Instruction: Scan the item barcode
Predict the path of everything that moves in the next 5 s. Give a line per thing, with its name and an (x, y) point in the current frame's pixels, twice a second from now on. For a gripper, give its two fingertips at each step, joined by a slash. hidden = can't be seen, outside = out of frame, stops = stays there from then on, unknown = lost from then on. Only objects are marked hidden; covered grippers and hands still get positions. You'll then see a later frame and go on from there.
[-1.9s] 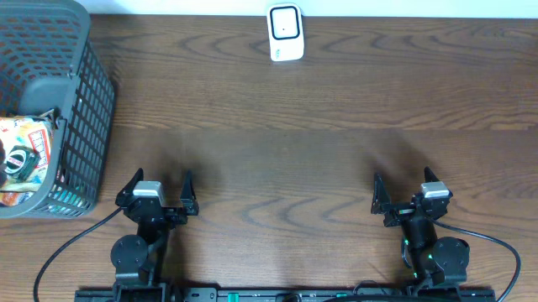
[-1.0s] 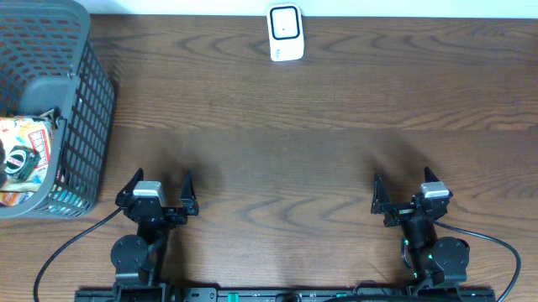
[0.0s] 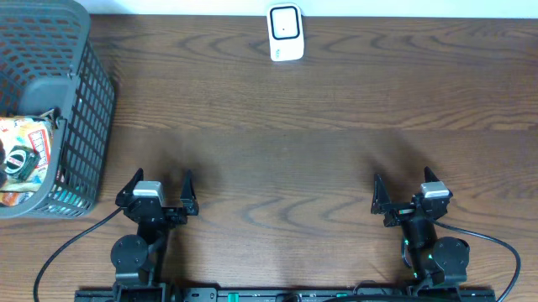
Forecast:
left gripper: (140, 169)/(189, 171) (130, 162)/(183, 164) (112, 158)/(172, 162) (92, 151)/(160, 156) (100, 89)/(168, 99) (13, 8)/(59, 13) outside outside (11, 114)/(33, 107) (29, 119)/(48, 118) (29, 128)/(47, 128)

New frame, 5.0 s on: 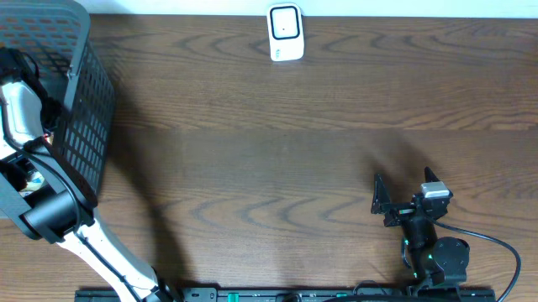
colorful snack bag: (22, 154) (22, 154) (15, 119) (9, 100) (5, 97) (53, 63) (145, 48) (204, 57) (230, 78) (258, 102) (279, 111)
left gripper: (29, 128)/(47, 128) (33, 129)/(44, 129) (12, 101)/(21, 99) outside outside (66, 37)/(76, 39) (131, 40)/(141, 42) (200, 52)/(209, 55) (224, 67)/(233, 70) (256, 86)/(264, 89) (265, 95)/(281, 92)

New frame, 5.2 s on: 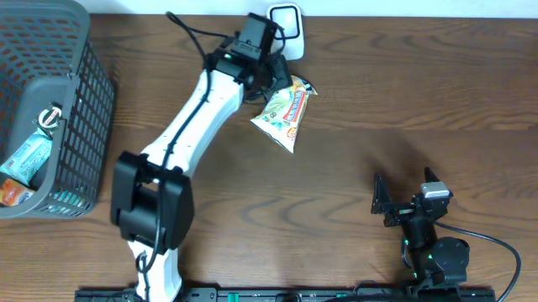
left gripper: (263, 96)/(283, 89) (250, 91)/(269, 87) (262, 109)/(282, 110) (274, 119)/(294, 123) (276, 112)/(296, 115) (282, 102)/(302, 103) (281, 100)/(298, 104) (277, 93)/(297, 97) (276, 114)/(295, 117) (270, 115)/(290, 119) (263, 143)/(285, 146)

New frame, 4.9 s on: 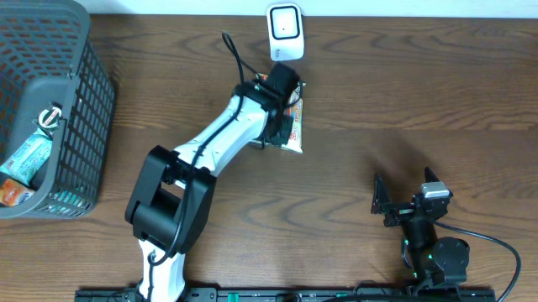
colorful snack bag: (278, 113) (278, 114) (277, 114) (277, 110) (272, 110) (273, 111) (283, 117) (295, 125) stops
left gripper: (264, 141)/(285, 144) (261, 150)/(283, 153) (269, 107)/(289, 111) (274, 107)/(293, 111) (268, 107)/(286, 111) (266, 117)/(285, 121) (281, 138)/(301, 144) (288, 143)/(308, 148) (278, 149)/(299, 154) (225, 133)/(248, 138) (95, 68)/(125, 73)

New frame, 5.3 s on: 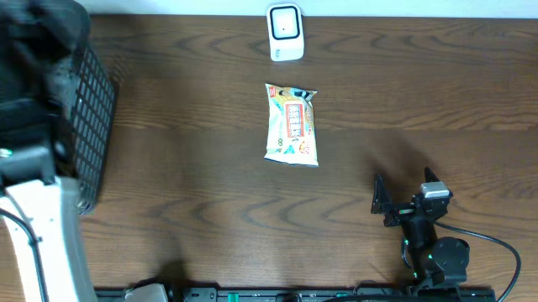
left gripper: (17, 29)/(50, 34) (2, 117)/(19, 113) (21, 138)/(40, 129) (26, 140)/(46, 131) (23, 133)/(45, 125) (23, 133)/(46, 126) (23, 151)/(45, 150) (21, 155)/(41, 160) stops

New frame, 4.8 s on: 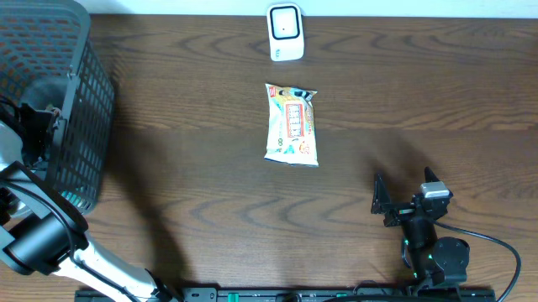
teal packet: hidden hidden hidden hidden hidden hidden (116, 27) (164, 60) (212, 93) (250, 119) (249, 119)
left gripper: (24, 154)/(38, 160) (25, 156)/(37, 161) (27, 157)/(37, 161) outside outside outside (103, 34)/(114, 37) (154, 64)/(166, 66) (206, 94)/(218, 95) (243, 113)/(257, 113) (224, 87)/(243, 85)

